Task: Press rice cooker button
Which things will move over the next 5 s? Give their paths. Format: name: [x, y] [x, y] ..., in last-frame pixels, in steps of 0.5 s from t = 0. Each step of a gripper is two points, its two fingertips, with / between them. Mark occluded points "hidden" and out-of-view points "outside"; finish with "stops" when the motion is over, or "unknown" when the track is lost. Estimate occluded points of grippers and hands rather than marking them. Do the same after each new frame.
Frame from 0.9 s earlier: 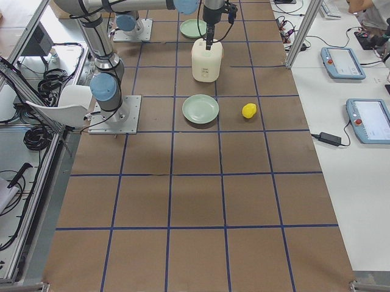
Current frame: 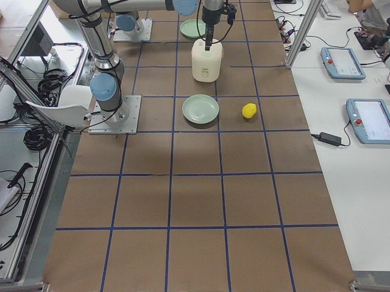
robot's right gripper: [208, 37]/[208, 50] [209, 37]/[208, 50] [210, 38]/[209, 50] [211, 39]/[210, 51] [211, 41]/[211, 46] [211, 36]/[211, 36] [207, 34]/[207, 34] [204, 39]/[204, 39] [201, 49]/[201, 49] [201, 52]/[201, 52] [202, 53]/[202, 53]

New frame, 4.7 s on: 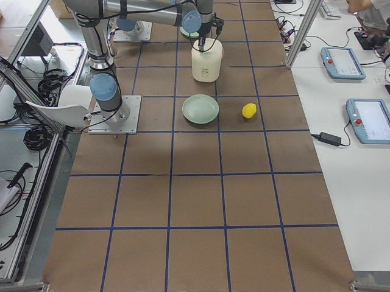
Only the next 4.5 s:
cream rice cooker: [207, 60] [207, 60] [207, 60] [207, 60] [207, 60] [207, 60] [207, 57] [208, 54] [208, 50] [208, 50]
robot's right gripper: [201, 52]/[201, 52] [203, 53]/[203, 53] [203, 54]/[203, 54] [203, 55]/[203, 55] [202, 55]/[202, 55] [205, 51]/[205, 51] [210, 39]/[210, 41] [213, 39]/[212, 47] [211, 39]/[210, 51] [212, 39]/[211, 50]

